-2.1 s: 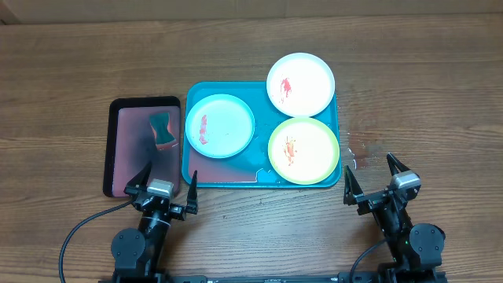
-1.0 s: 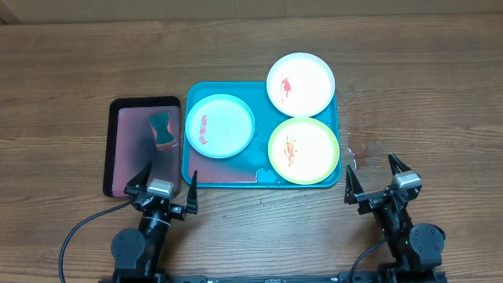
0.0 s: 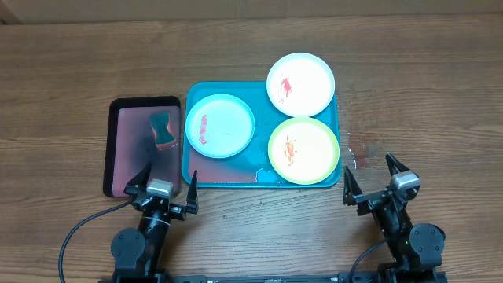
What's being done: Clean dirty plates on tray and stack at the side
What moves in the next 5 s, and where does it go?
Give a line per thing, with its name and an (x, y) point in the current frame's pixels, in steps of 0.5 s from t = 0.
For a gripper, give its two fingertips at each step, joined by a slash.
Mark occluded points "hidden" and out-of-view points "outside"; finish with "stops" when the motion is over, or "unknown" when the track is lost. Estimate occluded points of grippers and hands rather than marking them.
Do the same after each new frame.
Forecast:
robot's left gripper: (153, 163)/(194, 171) (140, 157)/(186, 165) (130, 126)/(178, 132) (143, 112)/(187, 115) (128, 108)/(174, 104) (128, 105)/(173, 100) (136, 108)/(177, 103) (139, 105)/(177, 100) (133, 107)/(169, 100) (144, 124)/(169, 118) (154, 124)/(168, 121)
robot's right gripper: (345, 168)/(386, 156) (346, 163)/(388, 149) (341, 128)/(383, 117) (319, 97)/(349, 92) (276, 94)/(299, 95) (269, 110)/(283, 110) (253, 123)/(265, 123) (249, 130)/(259, 129) (254, 127)/(255, 127) stops

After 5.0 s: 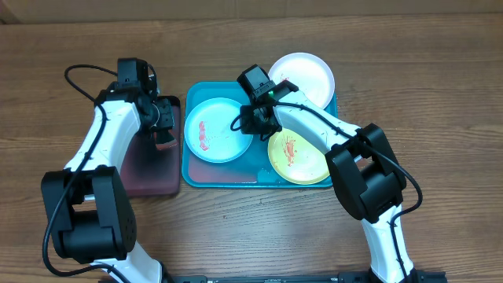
green and pink sponge: (163, 130) (163, 130) (163, 131) (163, 132) (160, 128) (154, 118) (171, 119) (200, 137) (214, 139) (214, 127) (215, 141)
robot's left gripper: (154, 124)/(168, 121) (154, 127)/(166, 124) (157, 130)/(166, 127) (157, 132)/(166, 130) (163, 136)/(163, 135) (154, 116)/(154, 116) (187, 106)/(187, 106) (196, 134)/(196, 134) (231, 143)/(231, 143) (205, 115)/(205, 115) (225, 142)/(225, 142)

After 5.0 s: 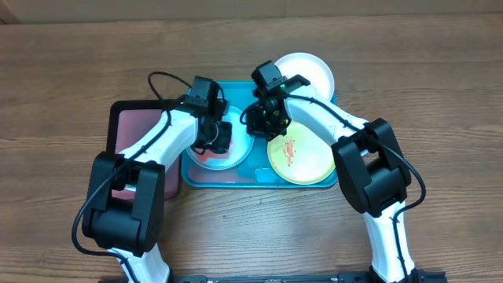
green and pink sponge: (215, 141) (212, 124) (211, 145) (211, 145) (211, 126) (227, 134) (223, 132) (212, 134) (229, 143) (220, 139) (212, 133)
robot's left gripper: (225, 142)/(225, 142) (209, 122)/(209, 122) (217, 149)/(217, 149) (212, 147)/(212, 147) (201, 118)/(201, 118) (233, 138)/(233, 138) (215, 124)/(215, 124) (206, 138)/(206, 138) (236, 141)/(236, 141) (193, 134)/(193, 134) (216, 144)/(216, 144)
robot's right gripper: (255, 134)/(255, 134) (255, 134)/(255, 134) (256, 135)/(256, 135) (255, 135)/(255, 135) (255, 135)/(255, 135) (256, 136)/(256, 136) (256, 136)/(256, 136) (256, 137)/(256, 137) (256, 136)/(256, 136) (256, 137)/(256, 137) (256, 151)/(256, 151)

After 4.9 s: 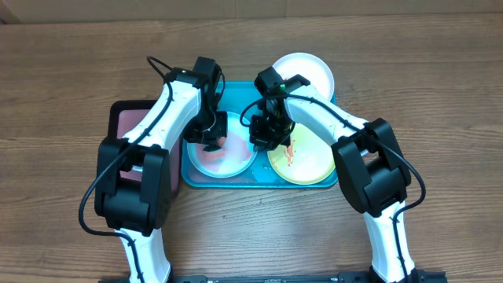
light blue plate: (222, 145) (235, 126) (248, 107) (263, 90) (255, 82) (261, 72) (267, 62) (267, 62) (268, 62) (266, 65) (284, 85)
green and pink sponge: (213, 135) (208, 123) (203, 111) (199, 113) (197, 105) stops
robot's left gripper: (214, 143)/(214, 143) (218, 110)/(218, 110) (204, 107)/(204, 107) (198, 110)/(199, 110) (197, 101)/(197, 101) stops
robot's right gripper: (258, 150)/(258, 150) (261, 139)/(261, 139) (285, 111)/(285, 111) (307, 97)/(307, 97) (294, 99)/(295, 99) (301, 87)/(301, 87) (302, 85)/(302, 85) (302, 85)/(302, 85) (302, 85)/(302, 85) (302, 86)/(302, 86) (315, 100)/(315, 100)

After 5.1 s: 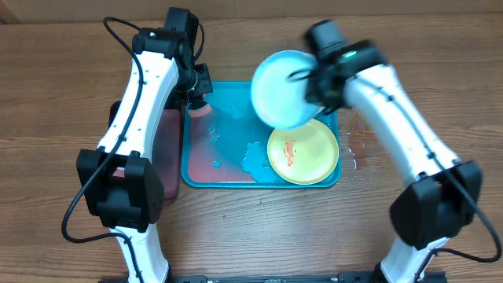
light blue plate: (288, 90) (385, 98) (381, 114) (379, 124) stops
yellow plate: (303, 151) (303, 151) (303, 151) (303, 151) (303, 151) (303, 151) (293, 149) (278, 145) (263, 141) (260, 141) (252, 140)
green and pink sponge: (199, 103) (199, 102) (200, 101) (203, 102) (206, 107) (209, 111) (209, 111) (209, 111) (209, 111) (211, 111) (213, 114)
robot's left gripper: (197, 98)/(197, 98) (197, 97)/(197, 97) (197, 97)/(197, 97) (207, 96)/(207, 96) (209, 106)/(209, 106) stops
robot's right gripper: (326, 100)/(326, 100) (417, 122)/(417, 122) (401, 141)/(412, 151) (361, 124)/(376, 132) (334, 149)/(344, 152) (334, 160)/(341, 163) (325, 165)/(329, 166) (275, 154)/(283, 155) (287, 138)/(302, 140) (289, 139)/(301, 141) (286, 142)/(289, 143)

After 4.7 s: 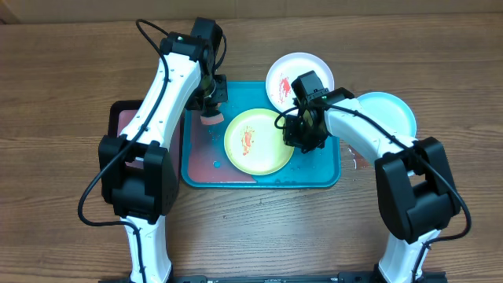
yellow plate: (259, 141) (247, 139) (237, 137) (237, 134) (239, 127) (237, 133) (237, 132) (233, 134) (229, 136) (225, 138) (223, 141)
green and pink sponge: (211, 111) (214, 116) (217, 123) (226, 135) (235, 132) (221, 134) (238, 141) (240, 142) (242, 142) (239, 142) (217, 136)
robot's left gripper: (210, 107)/(211, 107) (212, 107)/(212, 107) (220, 124)/(220, 124) (231, 142)/(231, 142) (229, 123)/(229, 123) (222, 147)/(222, 147) (241, 134)/(241, 134) (220, 117)/(220, 117) (229, 143)/(229, 143) (242, 141)/(242, 141) (205, 119)/(205, 119)
robot's right gripper: (288, 142)/(296, 144) (277, 142)/(277, 142) (273, 142)/(273, 142) (273, 142)/(273, 142) (273, 140)/(273, 140) (274, 142)/(274, 142) (270, 145)/(270, 145) (264, 147)/(264, 147) (263, 143)/(263, 143) stops

